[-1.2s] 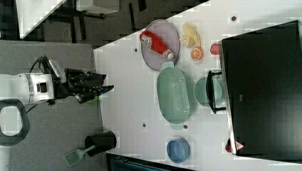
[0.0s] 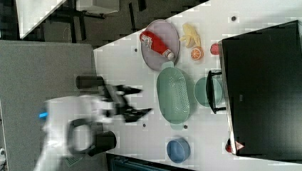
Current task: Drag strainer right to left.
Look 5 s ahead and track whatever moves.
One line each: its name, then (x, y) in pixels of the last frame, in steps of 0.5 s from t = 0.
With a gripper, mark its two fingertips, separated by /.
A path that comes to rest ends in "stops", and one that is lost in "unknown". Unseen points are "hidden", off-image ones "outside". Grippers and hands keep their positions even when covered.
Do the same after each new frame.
green oval strainer: (173, 95) (173, 95) (172, 95) (171, 95) (167, 98) (162, 100) (156, 103) (150, 107) (143, 108) (137, 108) (131, 107)
black robot gripper: (143, 90)/(152, 109) (153, 90)/(161, 108) (164, 90)/(169, 108) (174, 90)/(178, 107) (170, 92)/(173, 110) (165, 95)/(167, 112) (158, 97)/(159, 114) (149, 100)/(150, 117) (142, 100)/(143, 116) (136, 99)/(137, 115) (130, 98)/(131, 114)

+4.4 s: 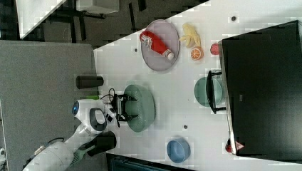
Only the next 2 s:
green oval strainer: (138, 109) (133, 107) (127, 106) (125, 107) (124, 108)
black robot gripper: (137, 99)/(138, 116) (132, 99)/(132, 114) (126, 98)/(126, 113) (120, 101)/(121, 116) (116, 103)/(118, 118)

